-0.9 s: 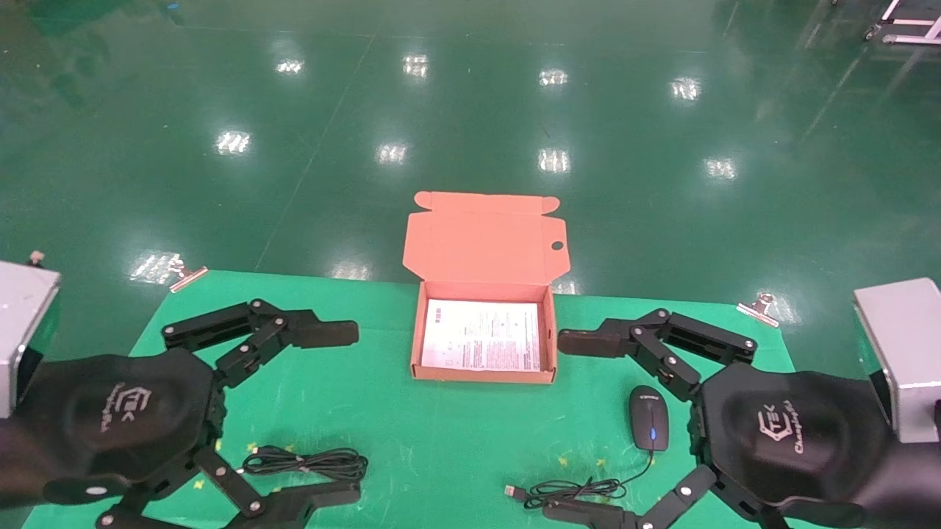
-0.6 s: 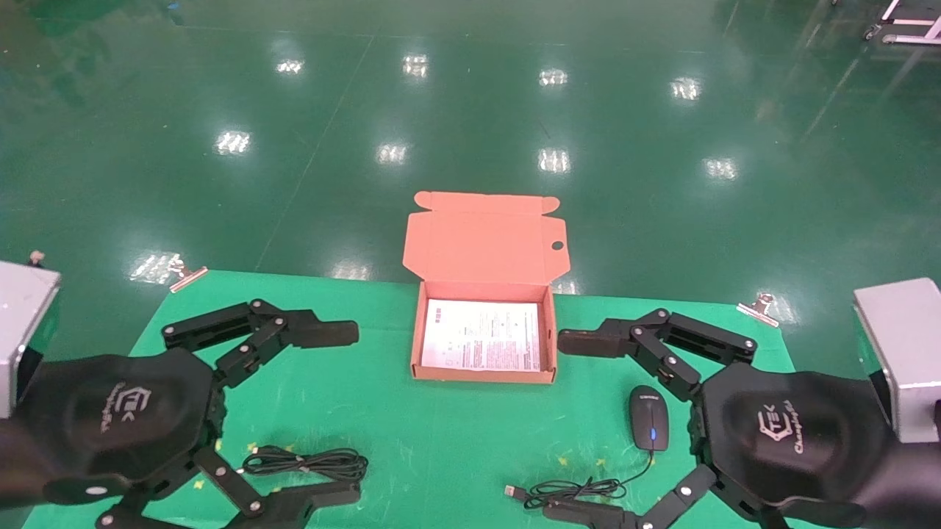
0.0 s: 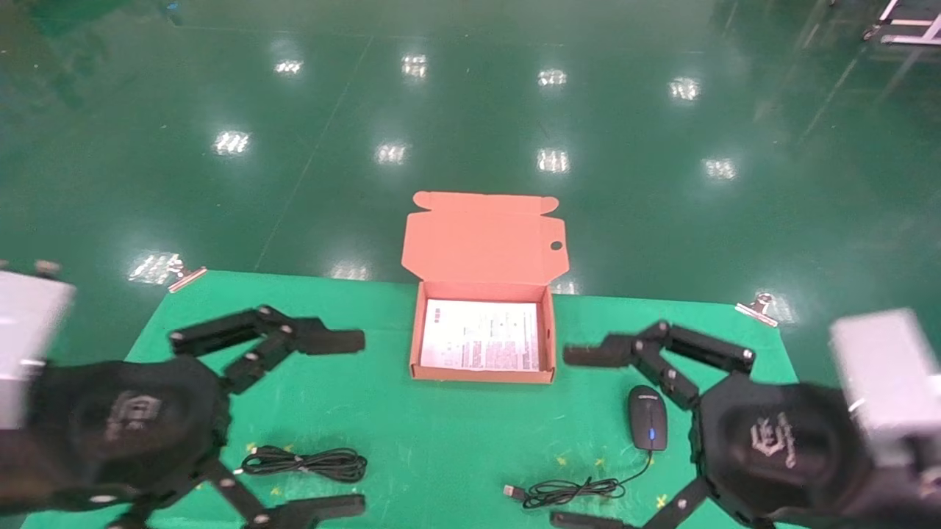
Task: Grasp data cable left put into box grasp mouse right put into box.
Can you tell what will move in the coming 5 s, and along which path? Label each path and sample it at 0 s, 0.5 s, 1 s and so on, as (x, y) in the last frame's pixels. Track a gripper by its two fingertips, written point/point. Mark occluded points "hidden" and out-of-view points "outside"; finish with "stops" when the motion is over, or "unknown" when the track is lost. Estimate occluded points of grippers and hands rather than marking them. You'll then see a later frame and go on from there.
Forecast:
black coiled data cable: (304, 463) (304, 463) (304, 463) (304, 463) (304, 463) (304, 463) (304, 463) (305, 461) (305, 458) (308, 417) (321, 324)
black wired mouse: (648, 419) (648, 419) (648, 419) (648, 419) (648, 419) (648, 419) (648, 419) (648, 419) (648, 418) (631, 384) (588, 305)
robot's left gripper: (361, 497)/(362, 376) outside/(361, 460) outside/(324, 461) (305, 525)/(317, 459) (313, 502)/(315, 443) (298, 497)/(300, 441) (296, 495)/(297, 444) (299, 488)/(300, 453) (301, 477)/(301, 464) (297, 417)/(297, 409) (330, 276)/(329, 269)
robot's right gripper: (573, 514)/(575, 394) outside/(599, 451) outside/(618, 473) outside/(621, 473) outside/(605, 471) (619, 515)/(599, 456) (615, 509)/(598, 456) (610, 501)/(598, 464) (605, 488)/(601, 475) (620, 397)/(619, 393) (574, 207)/(575, 202)

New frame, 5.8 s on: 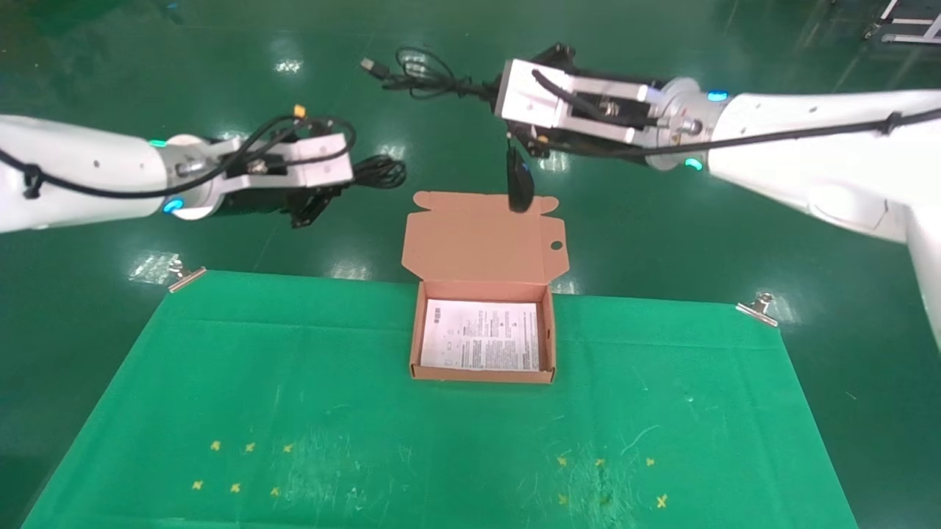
black coiled data cable: (343, 175) (307, 200) (272, 224) (285, 236) (310, 243) (335, 251) (436, 303) (471, 327) (478, 331) stops
black wired mouse: (519, 178) (492, 241) (466, 305) (464, 328) (469, 342) (473, 356) stops
robot's left gripper: (329, 196)/(328, 188) (276, 230)/(274, 222) (250, 247)/(248, 240) (249, 248)/(248, 240) (253, 249)/(251, 241) (331, 271)/(331, 264) (436, 312)/(436, 306) (476, 329)/(476, 322) (475, 321)/(475, 309) (452, 226)/(447, 195) (440, 265)/(423, 218)
robot's right gripper: (485, 105)/(486, 100) (469, 185)/(470, 180) (446, 255)/(447, 250) (469, 303)/(471, 299) (491, 316)/(493, 312) (516, 305)/(521, 295) (585, 269)/(599, 239) (611, 276)/(632, 227) (614, 270)/(638, 216) (636, 221)/(659, 159) (612, 261)/(635, 199)

